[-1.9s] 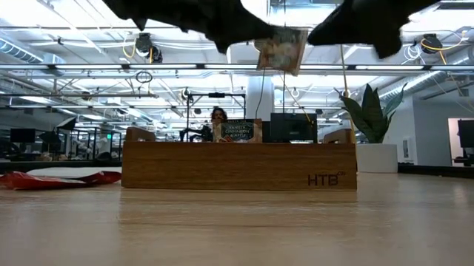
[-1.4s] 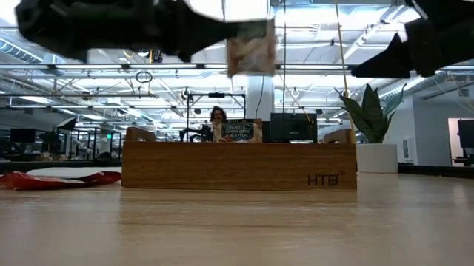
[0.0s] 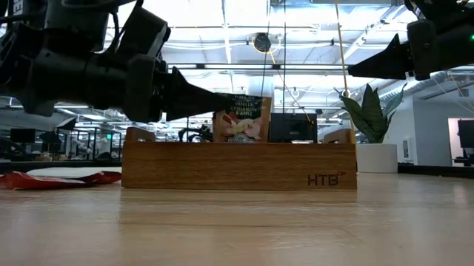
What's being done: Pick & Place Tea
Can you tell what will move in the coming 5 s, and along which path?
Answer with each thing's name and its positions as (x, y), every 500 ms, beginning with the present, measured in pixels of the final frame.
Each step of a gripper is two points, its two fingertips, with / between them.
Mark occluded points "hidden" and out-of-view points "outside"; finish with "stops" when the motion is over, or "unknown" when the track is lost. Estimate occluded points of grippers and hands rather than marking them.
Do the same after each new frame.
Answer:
vanilla cinnamon apple tea packet: (242, 123) (240, 135) (235, 146) stops
vanilla cinnamon apple tea packet: hidden hidden hidden hidden hidden hidden (390, 180) (391, 181) (399, 182) (404, 183) (410, 183)
robot's left gripper: (229, 100)/(229, 100) (229, 106)/(230, 106) (229, 84)/(231, 84) (209, 40)/(213, 39) (211, 68)/(214, 68) (211, 75)/(215, 74) stops
robot's right gripper: (347, 72)/(348, 72) (347, 72)/(348, 72) (347, 73)/(348, 73) (336, 106)/(337, 107) (318, 165)/(318, 165) (329, 188)/(329, 188) (397, 165)/(397, 165) (349, 159)/(349, 159) (377, 185)/(377, 185) (402, 159)/(398, 158) (442, 191)/(411, 179)

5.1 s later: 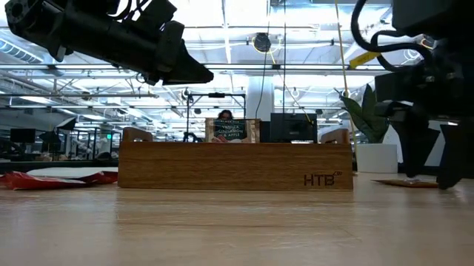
vanilla cinnamon apple tea packet: (411, 183) (419, 177) (366, 129) (322, 84) (308, 73) (305, 70) (301, 70) (298, 72) (284, 75) (261, 77) (233, 73)
robot's left gripper: (211, 77)/(214, 76) (211, 77)/(214, 76) (227, 65)/(230, 59) (263, 72)/(271, 62) (282, 59)/(293, 41) (284, 61)/(293, 43) (284, 61)/(292, 45) (287, 58)/(290, 52) (287, 45)/(287, 44) (250, 45)/(250, 45) (218, 36)/(218, 36)
robot's right gripper: (447, 198)/(419, 188) (460, 222)/(458, 221) (360, 136)/(360, 135) (306, 87)/(306, 86) (302, 85)/(302, 84) (297, 78)/(297, 78) (293, 79)/(293, 79) (293, 79)/(293, 79) (289, 84)/(289, 82) (311, 71)/(311, 69) (320, 82)/(320, 81)

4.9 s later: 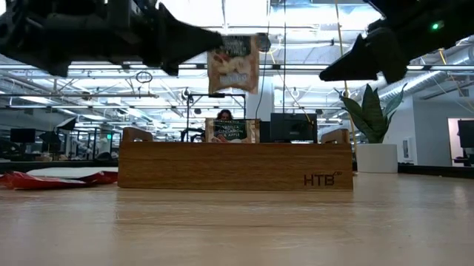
vanilla cinnamon apple tea packet: (233, 65) (231, 105) (240, 122) (235, 134) (233, 141) (233, 150) (233, 151) (235, 152) (238, 153) (236, 153) (233, 154)
robot's left gripper: (220, 38)/(220, 38) (219, 74)/(219, 74) (228, 93)/(228, 93) (226, 106)/(226, 107) (223, 104)/(225, 106) (220, 62)/(227, 63) (246, 71)/(246, 70) (242, 132)/(242, 132) (231, 167)/(231, 167) (234, 161)/(234, 161) (238, 118)/(238, 118)
robot's right gripper: (318, 78)/(319, 77) (319, 81)/(320, 80) (320, 81)/(320, 80) (320, 81)/(320, 80) (319, 83)/(320, 82) (319, 85)/(319, 84) stops

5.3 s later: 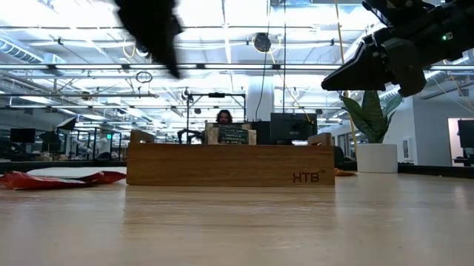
vanilla cinnamon apple tea packet: hidden hidden hidden hidden hidden hidden hidden (80, 39) (216, 26) (224, 35) (232, 45)
robot's left gripper: (169, 84)/(166, 84) outside outside outside outside outside outside (95, 51)/(95, 52) (203, 38)/(203, 38) (209, 56)/(209, 56) (212, 56)/(212, 56)
robot's right gripper: (320, 87)/(320, 86) (309, 72)/(309, 71) (295, 68)/(296, 66) (285, 72)/(286, 72) (284, 77)/(285, 77) (288, 88)/(288, 88) (286, 86)/(287, 86) (278, 88)/(279, 89) (261, 60)/(262, 62) (258, 30)/(257, 43) (248, 32)/(246, 47)

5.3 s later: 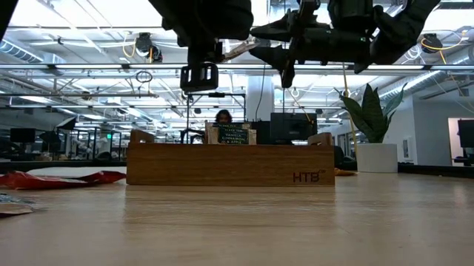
vanilla cinnamon apple tea packet: (237, 50) (237, 56) (237, 61) (236, 74) (232, 112) (228, 143) (228, 143) (230, 151) stops
robot's left gripper: (219, 60)/(219, 60) (219, 63)/(219, 63) (216, 58)/(217, 59) (196, 40)/(196, 40) (196, 47)/(196, 47) (196, 48)/(196, 48) (196, 48)/(196, 48) (195, 49)/(195, 48) (55, 122)/(51, 124) outside outside
robot's right gripper: (248, 35)/(247, 50) (247, 47)/(247, 47) (247, 41)/(247, 41) (243, 60)/(243, 60) (233, 103)/(233, 103) (233, 127)/(233, 127) (233, 126)/(234, 126) (227, 98)/(230, 97) (244, 99)/(245, 98) (247, 97)/(248, 98) (249, 97)/(249, 99)

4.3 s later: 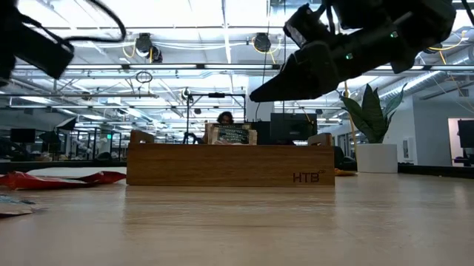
vanilla cinnamon apple tea packet: hidden hidden hidden hidden hidden hidden hidden hidden (31, 128) (148, 74) (181, 68)
robot's left gripper: outside outside outside outside (22, 53)/outside outside outside outside (20, 103)/(19, 103) (156, 69)/(156, 69) (175, 72)/(175, 73)
robot's right gripper: (248, 99)/(249, 99) (249, 97)/(249, 99) (249, 97)/(249, 99) (250, 99)/(249, 100) (248, 100)/(249, 102) (248, 100)/(249, 102) (249, 101)/(249, 103) (250, 104)/(250, 105) (244, 87)/(245, 93) (210, 58)/(209, 79) (199, 45)/(196, 68)

